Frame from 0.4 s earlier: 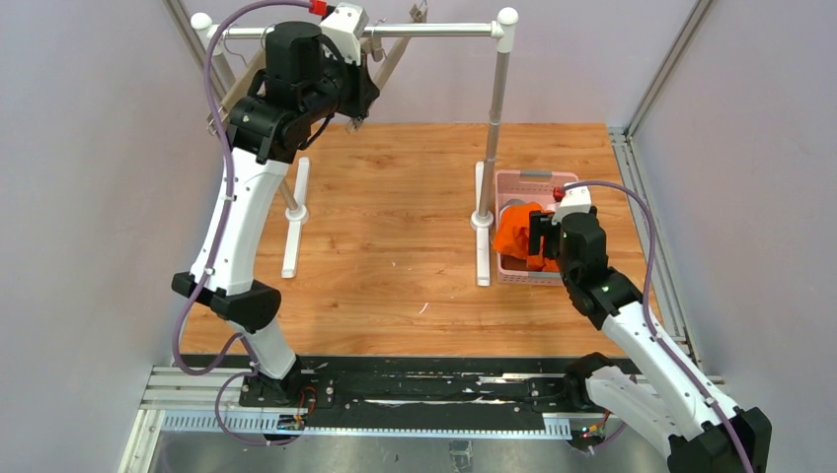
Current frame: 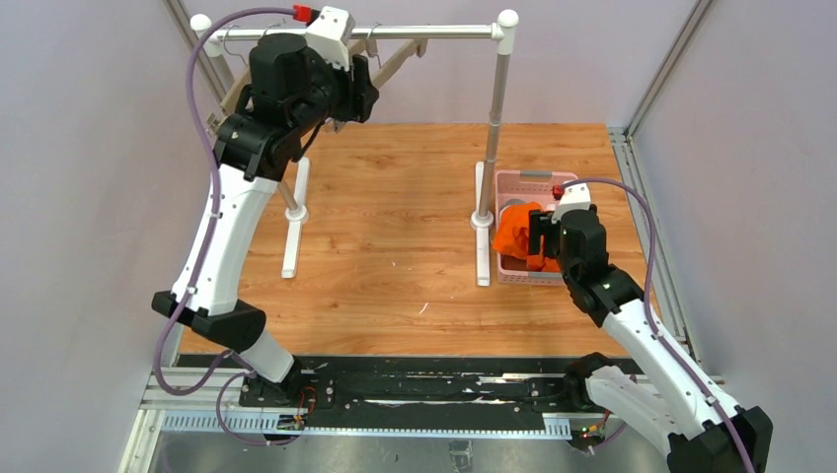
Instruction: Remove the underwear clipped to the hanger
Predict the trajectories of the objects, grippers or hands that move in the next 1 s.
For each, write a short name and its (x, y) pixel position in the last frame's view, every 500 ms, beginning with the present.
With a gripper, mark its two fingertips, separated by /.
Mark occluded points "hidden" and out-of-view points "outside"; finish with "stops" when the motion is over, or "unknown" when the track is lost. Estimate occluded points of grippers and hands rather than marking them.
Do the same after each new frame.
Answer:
robot's left gripper: (352, 84)/(377, 91) (298, 108)/(333, 116) (247, 203)/(283, 200)
robot's right gripper: (535, 228)/(569, 225) (554, 212)/(591, 212) (591, 224)/(632, 229)

